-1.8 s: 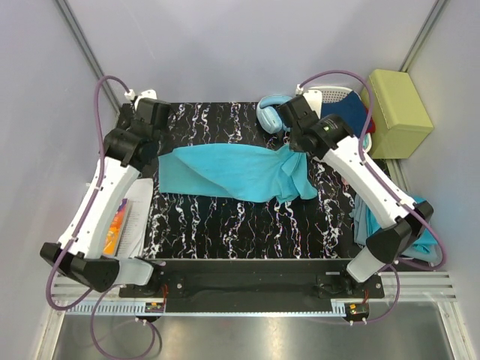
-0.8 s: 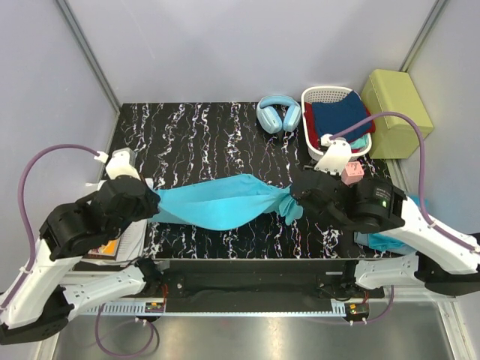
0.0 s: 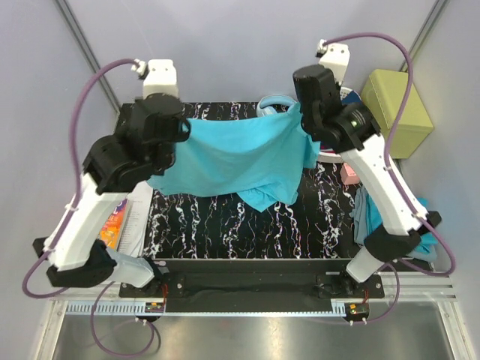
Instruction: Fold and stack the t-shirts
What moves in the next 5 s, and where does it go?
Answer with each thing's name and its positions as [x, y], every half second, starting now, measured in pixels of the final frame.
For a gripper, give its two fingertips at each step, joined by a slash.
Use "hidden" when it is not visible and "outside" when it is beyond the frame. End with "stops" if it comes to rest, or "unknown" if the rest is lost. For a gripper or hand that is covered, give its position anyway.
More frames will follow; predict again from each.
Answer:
turquoise t-shirt: [238, 158] [241, 150] [247, 131] [251, 129] [257, 142] [261, 159] [252, 156] [244, 138] [240, 130] [238, 134] [236, 139]
robot's left gripper: [168, 109]/[168, 109] [184, 79]/[184, 79] [183, 63]/[183, 63] [193, 55]/[193, 55] [198, 77]/[198, 77] [196, 82]/[196, 82] [177, 85]/[177, 85] [143, 58]/[143, 58] [173, 74]/[173, 74] [168, 57]/[168, 57] [170, 75]/[170, 75]
robot's right gripper: [318, 96]/[318, 96] [291, 76]/[291, 76] [290, 57]/[290, 57] [299, 41]/[299, 41] [303, 58]/[303, 58] [323, 55]/[323, 55] [323, 53]/[323, 53] [333, 42]/[333, 42] [308, 59]/[308, 59] [307, 47]/[307, 47] [309, 62]/[309, 62]

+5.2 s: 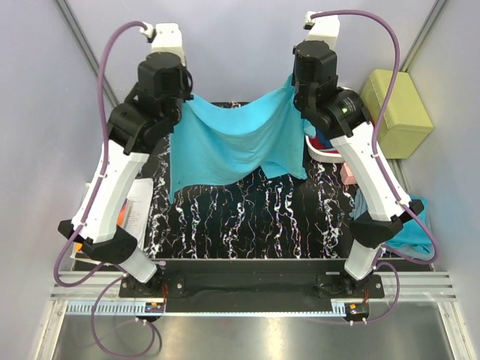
turquoise t-shirt: [235, 141] [258, 143] [262, 169] [252, 157] [244, 134] [252, 123] [252, 145] [247, 163] [245, 178] [243, 193] [241, 202]
robot's left gripper: [176, 77]/[176, 77] [196, 88]/[196, 88] [218, 104]/[218, 104] [175, 81]/[175, 81] [171, 61]/[171, 61] [177, 56]/[177, 56] [190, 128]/[190, 128] [195, 171]/[195, 171] [189, 206]/[189, 206] [182, 219]/[182, 219] [165, 225]/[192, 222]
robot's right gripper: [309, 63]/[309, 63] [320, 70]/[320, 70] [320, 80]/[320, 80] [334, 54]/[334, 54] [308, 59]/[308, 59] [312, 52]/[312, 52] [309, 121]/[309, 121] [300, 163]/[300, 163] [311, 200]/[311, 200] [309, 218]/[309, 218] [303, 221]/[310, 222]

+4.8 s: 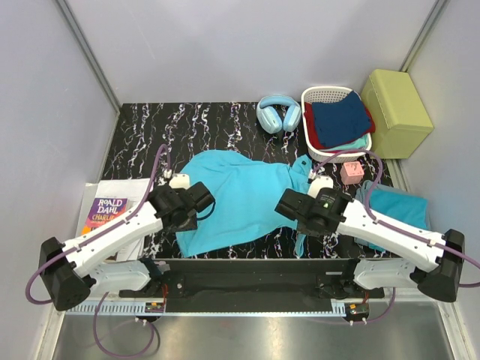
turquoise t-shirt: [240, 200] [241, 204] [241, 204] [241, 204] [241, 204] [241, 204] [242, 205] [244, 209] [243, 212] stops
robot's left gripper: [170, 226]/[187, 225] [167, 206]/[197, 203] [179, 173]/[206, 169] [193, 164]/[217, 160] [196, 176]/[220, 173] [197, 179]/[221, 175] [197, 187]/[221, 183] [200, 192]/[224, 189] [202, 194]/[225, 191] [203, 193]/[227, 190] [203, 190]/[227, 186]
robot's right gripper: [308, 228]/[309, 228] [293, 192]/[311, 194] [296, 163]/[308, 164] [272, 142]/[283, 143] [284, 153]/[294, 154] [284, 161]/[292, 161] [293, 176]/[293, 176] [291, 174]/[291, 174] [283, 201]/[283, 201] [267, 167]/[276, 167] [287, 164]/[294, 165]

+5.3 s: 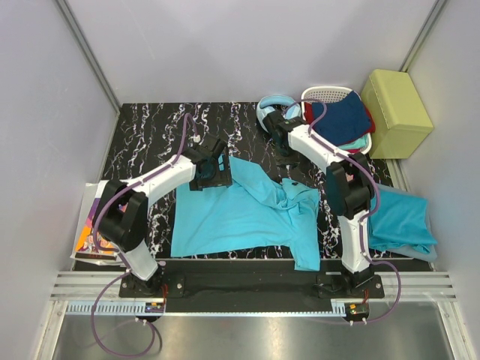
robot's left gripper: [203, 189]/[227, 185] [204, 190]/[228, 186] [204, 191]/[228, 188] [206, 193]/[230, 190] [206, 193]/[230, 190] [207, 194]/[231, 191] [210, 195]/[233, 192] [212, 192]/[236, 190] [212, 193]/[236, 190] [213, 193]/[237, 191] [212, 188]/[237, 186]
robot's right gripper: [286, 168]/[293, 168] [287, 179]/[292, 179] [285, 177]/[293, 177] [279, 179]/[286, 179] [283, 183]/[285, 183] [293, 180]/[293, 180] [312, 181]/[312, 181] [326, 202]/[326, 202] [325, 220]/[325, 220] [305, 178]/[321, 180] [288, 172]/[300, 172]

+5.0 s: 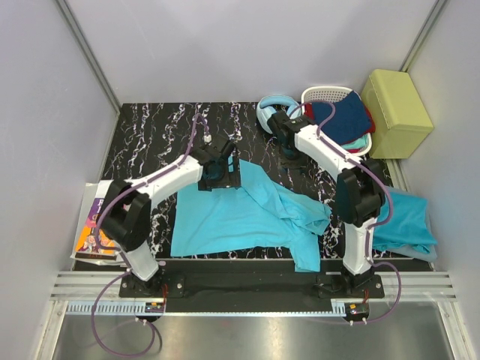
turquoise t-shirt: [244, 213] [244, 213] [244, 213] [244, 213] [244, 213] [245, 215] [247, 216] [250, 218] stops
robot's left gripper: [212, 190]/[237, 187] [214, 181]/[238, 179] [191, 145]/[213, 137] [186, 167]/[205, 160] [199, 169]/[202, 168] [209, 173]/[209, 173] [216, 185]/[216, 185] [227, 201]/[235, 201] [205, 177]/[228, 173] [219, 180]/[223, 179] [232, 182]/[232, 182]
robot's right gripper: [288, 173]/[300, 173] [285, 183]/[296, 184] [283, 168]/[295, 170] [283, 168]/[295, 170] [285, 170]/[293, 171] [288, 173]/[291, 173] [289, 174]/[289, 174] [289, 174]/[289, 174] [289, 175]/[289, 175] [289, 177]/[289, 177] [289, 179]/[289, 179]

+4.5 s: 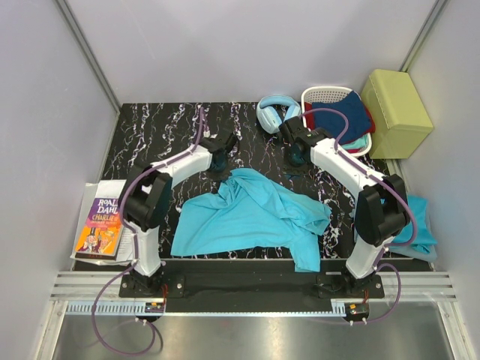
robot's left gripper: [221, 181]/[222, 181] [237, 182]/[237, 182] [254, 198]/[255, 199] [240, 210]/[262, 214] [227, 178]/[241, 177] [227, 197]/[236, 197] [228, 197]/[239, 197] [230, 201]/[240, 201] [228, 202]/[239, 202] [223, 193]/[233, 192] [226, 191]/[236, 190]

